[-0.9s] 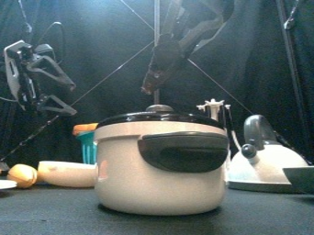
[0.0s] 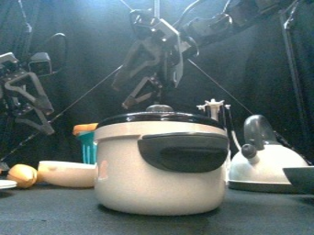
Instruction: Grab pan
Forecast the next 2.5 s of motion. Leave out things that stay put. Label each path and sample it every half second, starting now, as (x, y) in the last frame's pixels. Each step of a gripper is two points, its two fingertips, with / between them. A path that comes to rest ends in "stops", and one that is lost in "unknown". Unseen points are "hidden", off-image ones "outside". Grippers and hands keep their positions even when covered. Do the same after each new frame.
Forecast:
right gripper: (114, 88)/(125, 107) (115, 127)/(126, 140) (128, 157)/(135, 166) (134, 169)/(138, 174) (136, 173)/(139, 176) (136, 165)/(138, 167)

